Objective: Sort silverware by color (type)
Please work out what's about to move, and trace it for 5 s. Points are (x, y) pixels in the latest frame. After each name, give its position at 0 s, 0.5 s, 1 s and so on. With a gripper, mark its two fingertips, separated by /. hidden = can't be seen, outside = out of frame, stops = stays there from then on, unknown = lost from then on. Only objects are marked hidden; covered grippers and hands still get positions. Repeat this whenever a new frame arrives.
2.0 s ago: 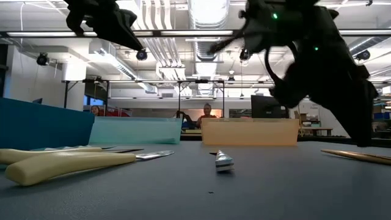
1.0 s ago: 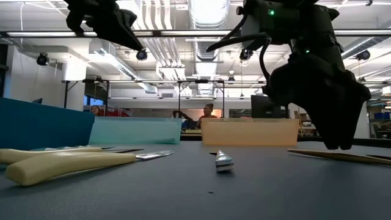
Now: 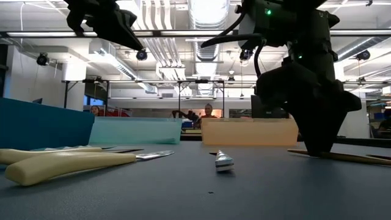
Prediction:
gold knife: (356, 158) (351, 158) (313, 139) (232, 90) (231, 94) (230, 99) (231, 105) (232, 107) (234, 109) (236, 112) (237, 113)
robot's left gripper: (140, 49)/(140, 49) (141, 48)/(141, 48) (144, 50)/(144, 50) (146, 30)/(146, 30) (151, 21)/(151, 21) (156, 31)/(156, 31) (154, 41)/(154, 41) stops
robot's right gripper: (313, 158)/(320, 158) (305, 157)/(306, 157) (262, 131)/(262, 131) (208, 72)/(208, 72) (194, 42)/(195, 42) (219, 85)/(219, 86) (221, 97)/(221, 97) (223, 100)/(223, 100) (227, 102)/(227, 102) (227, 105)/(227, 105) (227, 106)/(227, 106)

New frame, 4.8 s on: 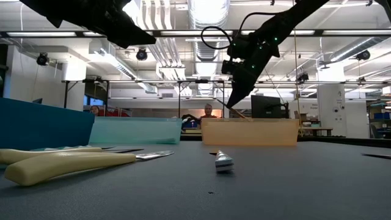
robot's left gripper: (154, 41)/(154, 41) (154, 41)/(154, 41) (154, 41)/(154, 41) (154, 41)/(154, 41) (154, 41)/(154, 41) (154, 41)/(154, 41) (154, 41)/(154, 41) (154, 41)/(154, 41) (150, 51)/(150, 51) (148, 56)/(148, 56) (151, 51)/(151, 51)
robot's right gripper: (228, 107)/(228, 107) (226, 107)/(226, 107) (222, 121)/(222, 121) (222, 122)/(222, 122) (221, 122)/(222, 122) (222, 122)/(222, 122) (220, 110)/(220, 110) (207, 96)/(208, 96) (193, 81)/(194, 82) (196, 76)/(197, 77) (249, 95)/(250, 97)

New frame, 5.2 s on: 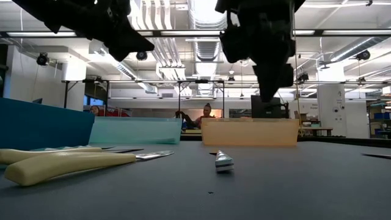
robot's left gripper: (152, 48)/(152, 48) (154, 42)/(154, 42) (157, 34)/(157, 34) stops
robot's right gripper: (264, 98)/(265, 100) (328, 105)/(329, 106) outside outside outside outside outside outside outside outside outside

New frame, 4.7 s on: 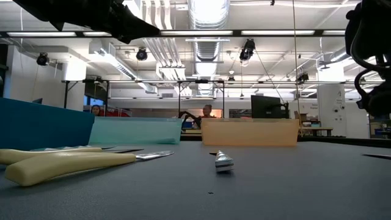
gold knife: hidden hidden hidden (385, 128) (340, 105) (277, 83) (247, 67) (218, 51) (220, 54) (219, 59) (216, 68)
robot's right gripper: outside outside outside outside (323, 97)/(323, 97) (240, 57)/(240, 57) (219, 25)/(219, 25) (219, 25)/(219, 25) (220, 31)/(220, 31) (220, 38)/(220, 38) (209, 47)/(209, 47)

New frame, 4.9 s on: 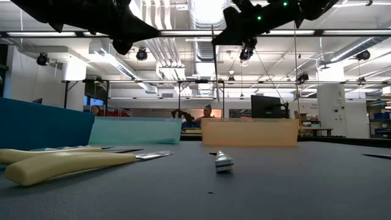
gold knife: (216, 64) (217, 84) (224, 95) (235, 101) (246, 106) (243, 106) (241, 107) (238, 110) (236, 112) (234, 112) (233, 115)
robot's left gripper: (157, 34)/(157, 34) (154, 43)/(154, 43) stops
robot's right gripper: (213, 43)/(213, 43) (202, 68)/(203, 68) (219, 88)/(219, 88) (231, 96)/(231, 96) (229, 96)/(229, 96) (227, 95)/(227, 95) (227, 96)/(227, 96) (227, 103)/(227, 103) (226, 105)/(226, 105) (224, 105)/(224, 105) (225, 109)/(225, 109)

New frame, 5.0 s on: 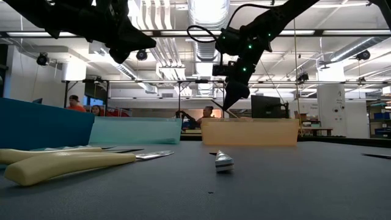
robot's right gripper: (225, 109)/(225, 109) (225, 110)/(225, 110) (224, 110)/(224, 110) (225, 110)/(225, 110) (225, 110)/(225, 110) (226, 113)/(226, 113) (226, 125)/(226, 125) stops

